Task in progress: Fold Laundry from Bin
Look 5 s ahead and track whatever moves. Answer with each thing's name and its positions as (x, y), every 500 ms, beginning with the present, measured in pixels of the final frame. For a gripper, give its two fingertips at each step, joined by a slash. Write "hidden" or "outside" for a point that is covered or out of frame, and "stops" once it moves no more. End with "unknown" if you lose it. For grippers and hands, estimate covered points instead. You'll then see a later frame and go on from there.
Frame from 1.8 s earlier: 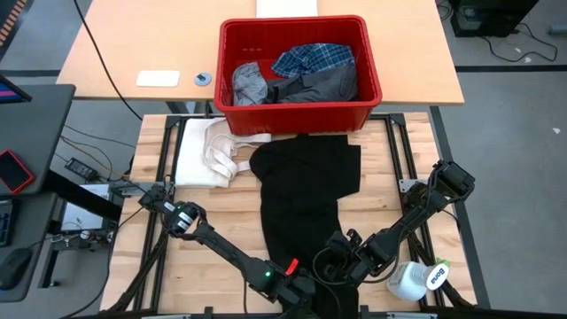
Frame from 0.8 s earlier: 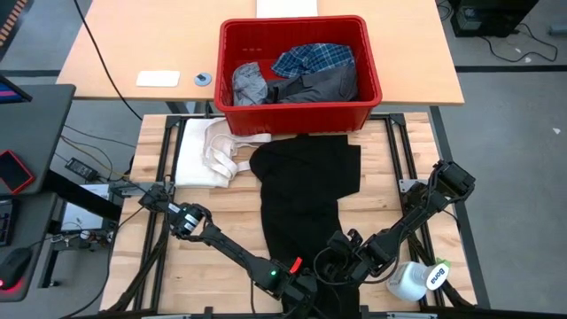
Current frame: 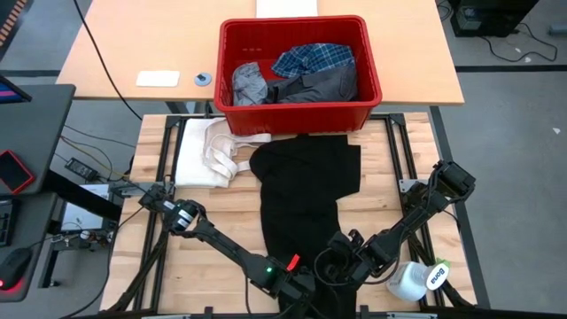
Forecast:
robot's left gripper: (302, 296)/(302, 296) outside outside outside (291, 262)/(291, 275) (280, 183)/(281, 192) (281, 171)/(282, 179) (250, 162)/(255, 168) (246, 153)/(252, 162) (257, 163)/(259, 167) (254, 147)/(254, 148)
robot's right gripper: (326, 255)/(329, 251) (328, 256)/(332, 252) (330, 256)/(333, 252) (338, 248)/(341, 245) (348, 214)/(352, 210) (342, 187)/(345, 184) (331, 183)/(333, 181) (324, 183)/(326, 180) (308, 195)/(310, 193) (306, 197)/(308, 195) (311, 206)/(313, 203)

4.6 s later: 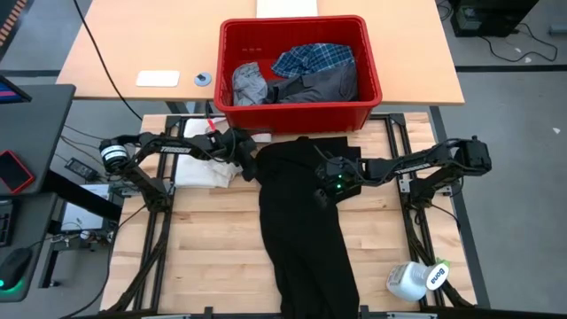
black t-shirt: (307, 219) (300, 215) (299, 215) (301, 217) (304, 215) (308, 210) (311, 206) (315, 209) stops
robot's left gripper: (259, 163)/(259, 164) (249, 142)/(249, 143) (249, 143)/(249, 144) (247, 135)/(247, 135) (253, 139)/(253, 140) (245, 136)/(247, 149) (276, 205)/(276, 220) (295, 218)/(296, 229) (296, 218)/(299, 228) (301, 210)/(304, 220) (301, 210)/(304, 220)
robot's right gripper: (307, 198)/(309, 196) (311, 207)/(313, 205) (315, 230)/(316, 226) (324, 254)/(323, 250) (330, 260)/(330, 259) (324, 241)/(324, 240) (327, 215)/(328, 214) (353, 236)/(353, 233) (358, 243)/(362, 237) (345, 193)/(352, 186) (338, 163)/(346, 157)

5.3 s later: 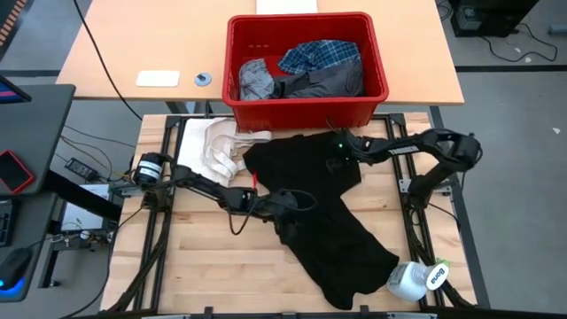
black t-shirt: (318, 211) (318, 210) (318, 210) (318, 210) (318, 210) (318, 210) (318, 209) (318, 207) (314, 201) (309, 193) (308, 191)
robot's left gripper: (303, 216)/(306, 226) (303, 220)/(305, 230) (308, 218)/(311, 228) (317, 242)/(315, 256) (316, 268)/(310, 282) (336, 298)/(331, 313) (337, 279)/(332, 291) (329, 288)/(329, 288) (321, 246)/(321, 246) (298, 221)/(298, 222) (293, 211)/(293, 212)
robot's right gripper: (331, 158)/(339, 152) (327, 135)/(335, 129) (344, 200)/(348, 192) (352, 224)/(355, 214) (351, 229)/(354, 222) (352, 235)/(356, 231) (355, 236)/(357, 231) (364, 249)/(365, 242) (358, 259)/(358, 250) (359, 266)/(359, 256) (351, 269)/(351, 259)

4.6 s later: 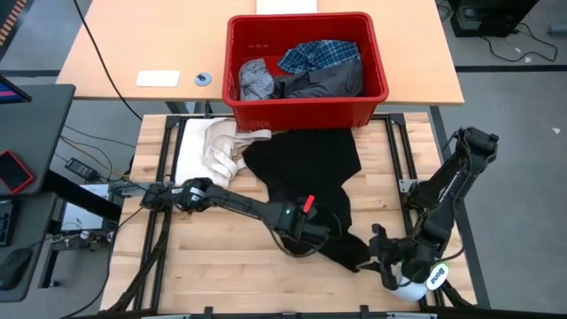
black t-shirt: (308, 191) (308, 191) (308, 191) (309, 192) (310, 193) (317, 212) (324, 237) (321, 232) (320, 226) stops
robot's left gripper: (294, 218)/(295, 218) (293, 212)/(293, 213) (291, 216)/(292, 217) (290, 222)/(290, 223) (291, 233)/(292, 234) (299, 256)/(299, 256) (291, 281)/(291, 281) (282, 223)/(283, 223) (283, 185)/(283, 185) (280, 168)/(284, 178) (290, 196)/(294, 213)
robot's right gripper: (359, 267)/(358, 257) (350, 272)/(350, 262) (348, 272)/(349, 258) (357, 273)/(357, 272) (377, 244)/(377, 244) (399, 261)/(399, 261) (404, 271)/(404, 271) (380, 220)/(380, 220) (365, 200)/(365, 200) (361, 197)/(363, 188) (355, 208)/(357, 197)

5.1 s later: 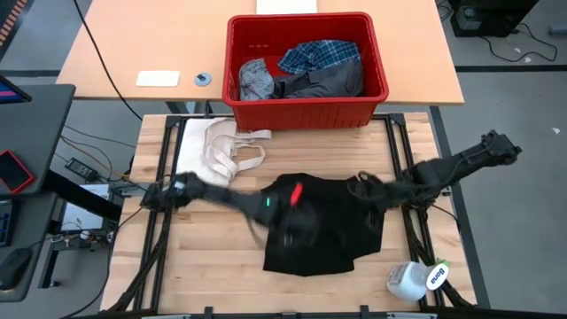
black t-shirt: (320, 223) (320, 223) (320, 223) (320, 223) (320, 224) (320, 221) (320, 221) (320, 221) (320, 221) (323, 226) (327, 236)
robot's left gripper: (294, 214)/(295, 231) (283, 256)/(282, 271) (278, 251)/(276, 268) (279, 256)/(277, 270) (279, 260)/(279, 261) (284, 248)/(284, 248) (286, 244)/(286, 244) (284, 244)/(284, 245) (283, 243)/(283, 244) (283, 243)/(283, 244) (287, 254)/(287, 255)
robot's right gripper: (351, 217)/(353, 206) (345, 260)/(346, 248) (341, 275)/(341, 263) (347, 280)/(346, 269) (344, 275)/(341, 262) (329, 273)/(327, 258) (327, 273)/(328, 258) (335, 286)/(334, 263) (332, 272)/(334, 248) (324, 264)/(329, 244) (344, 274)/(344, 272)

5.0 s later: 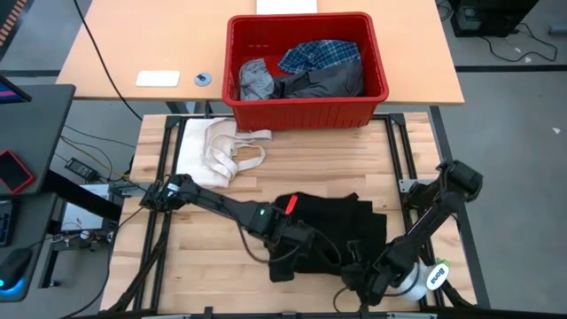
black t-shirt: (327, 236) (324, 238) (321, 239) (319, 238) (319, 238) (320, 235) (320, 214) (318, 170) (311, 133) (322, 198) (330, 224)
robot's left gripper: (287, 254)/(287, 255) (292, 261)/(294, 276) (297, 262)/(305, 284) (297, 272)/(307, 293) (268, 260)/(275, 280) (277, 263)/(277, 265) (285, 198)/(285, 199) (284, 147)/(284, 147) (275, 103)/(275, 104) (269, 204)/(269, 204) (265, 241)/(265, 242)
robot's right gripper: (344, 274)/(344, 272) (347, 275)/(347, 274) (341, 271)/(341, 270) (334, 271)/(334, 270) (336, 273)/(336, 273) (342, 276)/(342, 276) (359, 223)/(359, 222) (356, 165)/(356, 164) (349, 130)/(349, 129) (347, 217)/(347, 216) (340, 260)/(339, 258)

